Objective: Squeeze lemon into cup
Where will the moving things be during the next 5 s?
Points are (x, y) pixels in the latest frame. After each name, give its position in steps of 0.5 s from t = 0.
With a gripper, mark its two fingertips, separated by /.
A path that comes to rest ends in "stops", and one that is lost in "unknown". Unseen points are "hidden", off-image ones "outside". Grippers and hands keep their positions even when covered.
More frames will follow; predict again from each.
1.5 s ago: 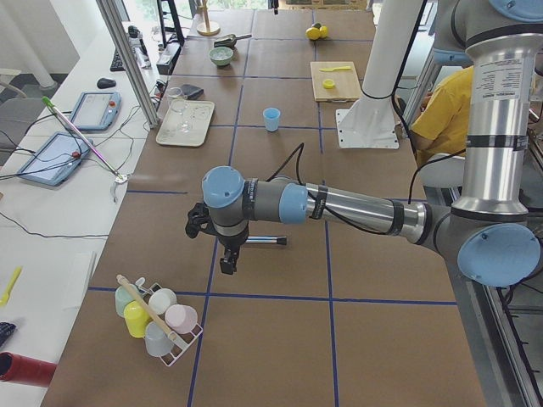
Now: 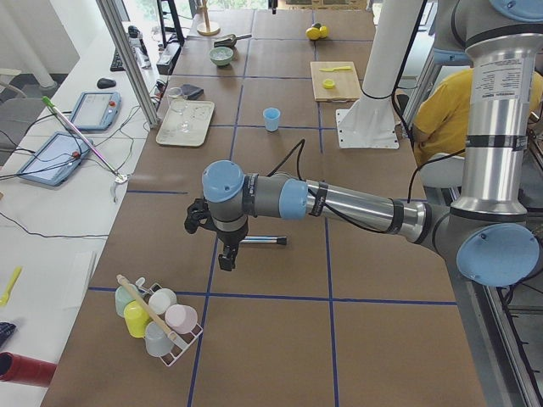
robot's right gripper: (274, 16)/(271, 10) (275, 17)/(271, 11) (278, 27)/(275, 22) (291, 51)/(289, 45) (312, 72)/(311, 64) (325, 84)/(325, 76) (329, 89)/(329, 79) stops

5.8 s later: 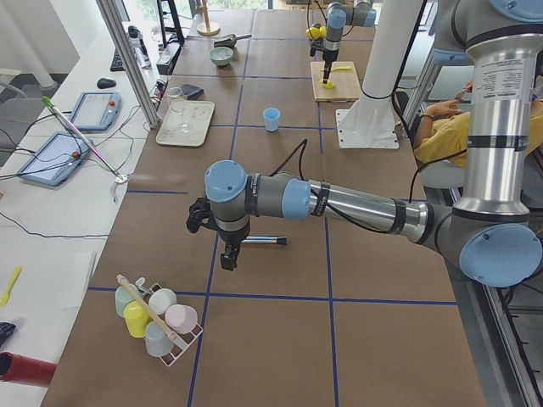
lemon slice: (325, 82) (325, 80) (323, 78) (316, 77) (301, 82) (287, 91) (275, 101) (268, 108) (269, 109) (270, 111) hidden
robot's left gripper: (233, 265)/(243, 237) (235, 267)/(245, 239) (235, 267)/(245, 239) (236, 268)/(245, 239) (236, 268)/(245, 240) (236, 269)/(246, 240) (239, 270)/(248, 242) (239, 270)/(248, 241) (239, 270)/(248, 241) (234, 268)/(244, 239) (222, 272)/(232, 245)
robot's right gripper: (324, 86)/(325, 81) (325, 82)/(325, 76) (325, 79)/(325, 74) (319, 78)/(320, 73) (302, 86)/(304, 82) (281, 92)/(284, 89) (269, 104)/(273, 100) (266, 111)/(271, 107) (268, 113)/(274, 108) (269, 111)/(275, 106) (269, 92)/(275, 86)

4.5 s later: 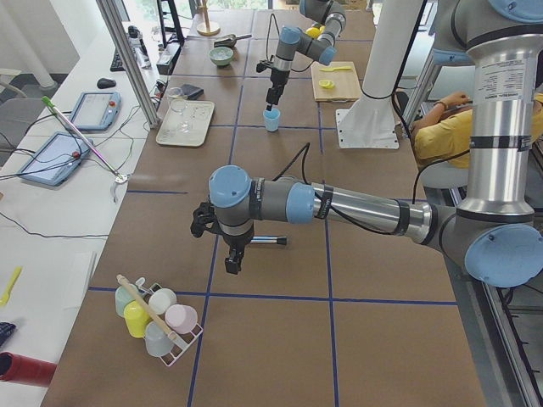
metal muddler with black tip: (258, 240) (258, 240) (258, 240) (258, 240) (258, 240) (258, 240) (258, 240) (257, 229) (257, 212) (256, 176) (254, 118)
robot's left gripper: (233, 267)/(244, 239) (222, 270)/(232, 243) (239, 238)/(246, 215) (241, 246)/(247, 224) (240, 252)/(245, 230) (241, 249)/(247, 229) (241, 248)/(245, 235) (242, 245)/(245, 237) (240, 225)/(243, 219) (241, 165)/(245, 159) (241, 106)/(246, 102)
robot's right gripper: (269, 111)/(275, 105) (269, 90)/(275, 85) (269, 73)/(274, 68) (270, 71)/(274, 65) (270, 71)/(274, 65) (270, 71)/(274, 65) (270, 71)/(274, 65) (270, 71)/(275, 65) (270, 71)/(275, 65) (270, 67)/(275, 61) (268, 61)/(273, 55)

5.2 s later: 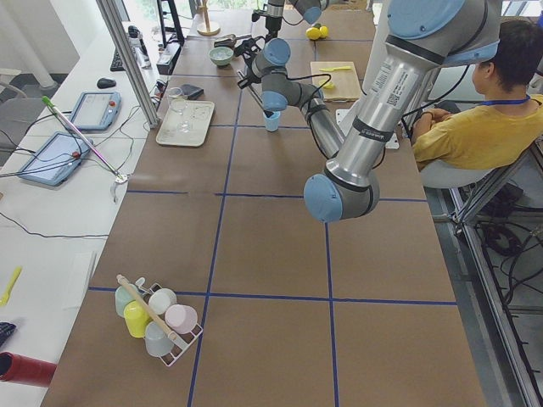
metal muddler with black tip: (254, 93) (257, 92) (260, 91) (263, 92) (265, 99) (266, 100) (264, 89) (262, 78) (254, 87) (247, 106) (249, 144)
robot's left gripper: (242, 89)/(247, 85) (250, 74)/(254, 70) (253, 78)/(257, 74) (253, 84)/(257, 81) (257, 93)/(261, 90) (258, 97)/(262, 94) (259, 85)/(263, 82) (254, 69)/(259, 66) (243, 73)/(247, 71) (236, 100)/(240, 98) (237, 143)/(241, 140)

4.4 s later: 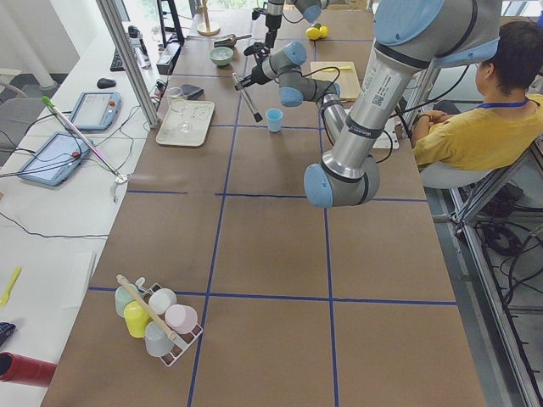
metal muddler with black tip: (247, 98) (249, 136) (251, 175) (255, 208) (259, 226) stops
robot's left gripper: (236, 91)/(240, 88) (236, 133)/(240, 130) (235, 183)/(237, 178) (241, 216)/(242, 210) (244, 233)/(245, 227) (245, 237)/(245, 231) (244, 238)/(245, 232) (244, 237)/(245, 231) (243, 234)/(244, 228) (246, 235)/(247, 228) (245, 236)/(248, 221)

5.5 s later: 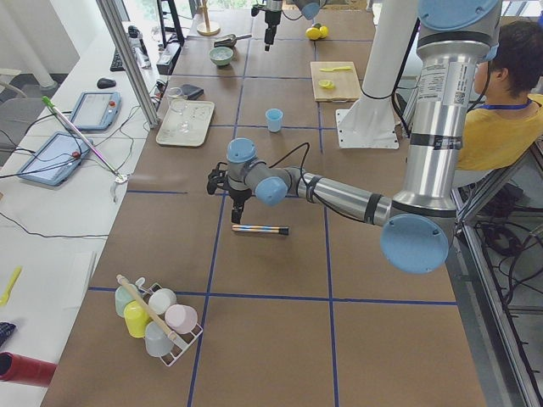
robot's left gripper: (235, 224)/(241, 203) (226, 248)/(236, 224) (231, 277)/(242, 249) (238, 280)/(246, 251) (241, 279)/(247, 250) (244, 275)/(251, 246) (246, 277)/(254, 248) (248, 280)/(257, 252) (250, 279)/(258, 251) (250, 287)/(258, 257) (251, 294)/(258, 264)
robot's right gripper: (266, 50)/(270, 44) (262, 30)/(264, 24) (266, 19)/(265, 13) (269, 12)/(266, 6) stops

